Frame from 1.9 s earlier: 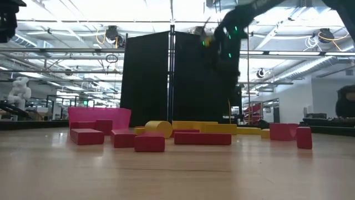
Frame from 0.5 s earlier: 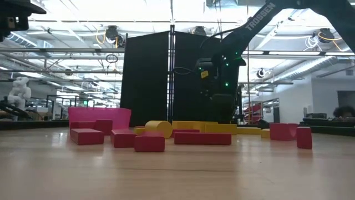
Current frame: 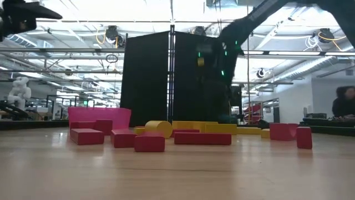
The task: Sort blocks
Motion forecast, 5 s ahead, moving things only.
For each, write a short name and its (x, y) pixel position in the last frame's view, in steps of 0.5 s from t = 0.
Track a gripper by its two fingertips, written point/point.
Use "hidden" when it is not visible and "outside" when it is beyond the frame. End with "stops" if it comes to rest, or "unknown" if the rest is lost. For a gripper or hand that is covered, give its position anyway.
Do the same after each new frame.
dark green block: (224, 119) (195, 32) hidden hidden hidden hidden hidden hidden hidden hidden hidden
robot's left gripper: (61, 17)/outside (90, 10)/outside outside outside outside outside outside outside outside outside outside
robot's right gripper: (213, 117)/(214, 117) (179, 29)/(181, 32) outside outside outside outside outside outside outside stops

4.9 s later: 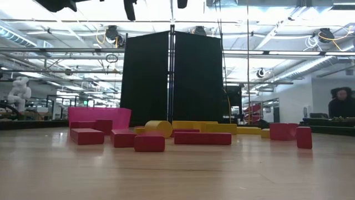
red rectangular block: (185, 133) (185, 133) (185, 133) (185, 133) (185, 133) (185, 133) (185, 133) (185, 133) (185, 130) (184, 122) (183, 114)
robot's left gripper: outside outside outside (10, 40)/outside outside outside outside outside outside outside outside
robot's right gripper: outside outside outside outside outside outside/(225, 8) (224, 46)/(222, 60) (213, 87)/(202, 94) (186, 112)/(180, 111) (187, 144)/(180, 139) (184, 141)/(182, 139)

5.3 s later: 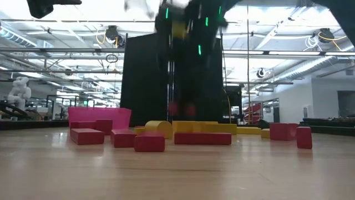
red rectangular block: (182, 109) hidden hidden hidden hidden hidden hidden hidden hidden hidden (116, 4)
robot's left gripper: (81, 2)/outside outside outside outside outside outside outside outside outside outside outside
robot's right gripper: (180, 108)/(179, 107) outside outside outside outside outside outside outside outside outside outside

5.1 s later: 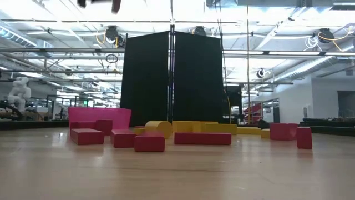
red rectangular block: (116, 4) (110, 47) hidden hidden hidden hidden hidden hidden hidden hidden hidden
flat red block: (146, 129) (146, 129) (146, 129) (146, 129) (146, 129) (146, 129) hidden hidden hidden hidden (111, 91)
robot's left gripper: outside (112, 46)/(118, 44) (110, 88)/(116, 87) (110, 100)/(118, 101) (138, 75)/(143, 64) (158, 90)/(156, 87) (157, 116)/(152, 117) (148, 139)/(143, 141) (152, 128)/(151, 129) (137, 74)/(140, 75) (106, 95)/(112, 96)

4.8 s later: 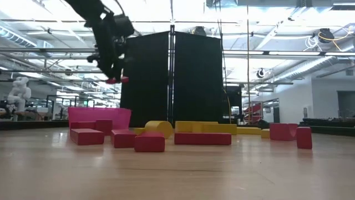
flat red block: (117, 80) (103, 107) hidden hidden hidden hidden hidden hidden hidden hidden hidden
red arch block: (285, 132) (285, 132) (285, 132) (285, 132) (285, 132) (285, 132) (285, 132) (279, 124) (235, 86) hidden hidden
robot's left gripper: (114, 80)/(119, 81) (99, 106)/(104, 108) (96, 105)/(110, 109) (113, 83)/(126, 77) (121, 52)/(133, 41) (121, 52)/(133, 41) (122, 51)/(133, 40) (122, 51)/(133, 40) (122, 51)/(134, 40) (144, 21)/(149, 2) outside
robot's right gripper: outside outside outside/(254, 4) (300, 93)/(288, 98) (275, 121)/(276, 125) (283, 125)/(283, 126) (285, 135)/(285, 135) (284, 132)/(284, 132) (242, 95)/(242, 95) outside outside

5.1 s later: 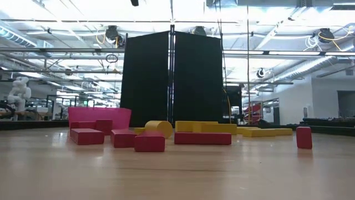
robot's left gripper: outside outside outside outside (167, 0)/outside (166, 3)/outside (165, 6)/outside (163, 9)/outside (163, 8)/outside (166, 4)/outside (166, 4)/outside

